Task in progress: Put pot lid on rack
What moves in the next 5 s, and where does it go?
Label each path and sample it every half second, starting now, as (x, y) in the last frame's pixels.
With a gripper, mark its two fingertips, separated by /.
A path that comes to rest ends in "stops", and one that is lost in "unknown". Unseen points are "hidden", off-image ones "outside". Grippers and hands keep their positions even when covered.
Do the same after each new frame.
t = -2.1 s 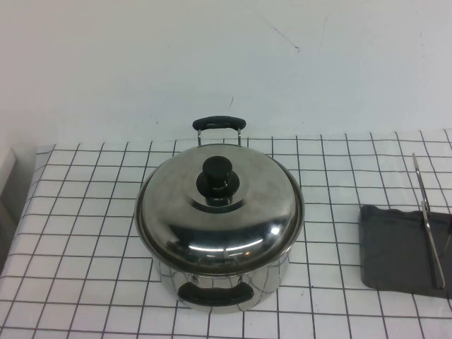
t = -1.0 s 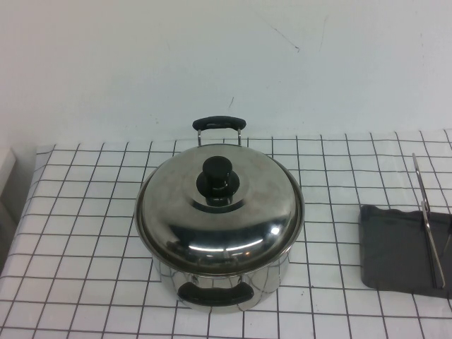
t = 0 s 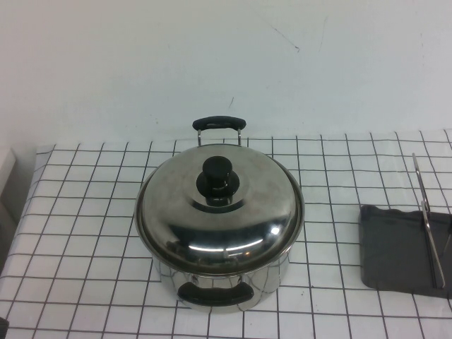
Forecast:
steel pot lid with black knob: (220, 207) (220, 207) (220, 207) (220, 207) (220, 207) (228, 188) (244, 165) (271, 151) (285, 155) (304, 162) (320, 166)
robot's left gripper: outside outside outside (111, 161)/(165, 178) (195, 144)/(240, 157) (220, 156)/(250, 164) (231, 87)/(255, 97) (234, 71)/(254, 68) (251, 77)/(271, 76) (283, 113)/(295, 107) (291, 101)/(303, 95)

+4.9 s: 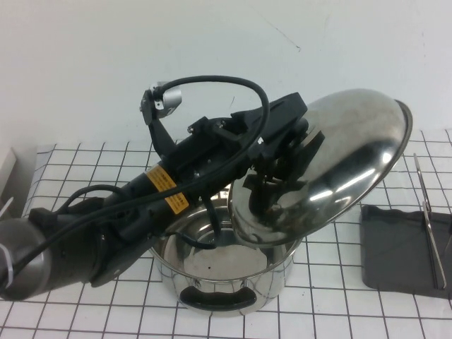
steel pot lid with black knob: (320, 167) (322, 165) (329, 152) (348, 133) (430, 106) (451, 143) (451, 182) (451, 200) (451, 205) stops
robot's left gripper: (289, 106)/(300, 100) (293, 101)/(306, 97) (295, 100)/(308, 97) (290, 106)/(313, 104) (261, 131)/(265, 132) (249, 154)/(249, 154) (247, 177)/(247, 177) (244, 191)/(244, 191) (227, 196)/(227, 196) (141, 169)/(141, 169) (29, 262)/(29, 262)
robot's right gripper: outside (383, 134)/(397, 137) (329, 99)/(333, 108) (318, 104)/(318, 105) (388, 86)/(390, 86) (423, 114)/(427, 113) (401, 139)/(405, 139) (397, 137)/(412, 136) (448, 118)/outside outside outside

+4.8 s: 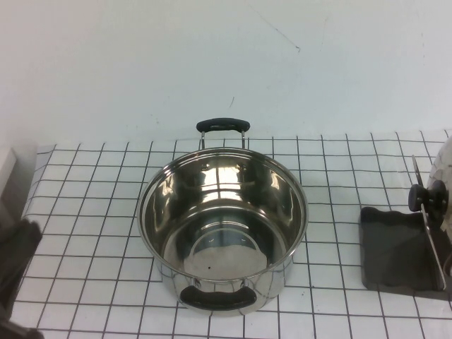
robot's left gripper: (40, 219)/(41, 219) (78, 334)/(78, 334) outside outside outside outside outside outside (45, 319)/(45, 319) outside outside

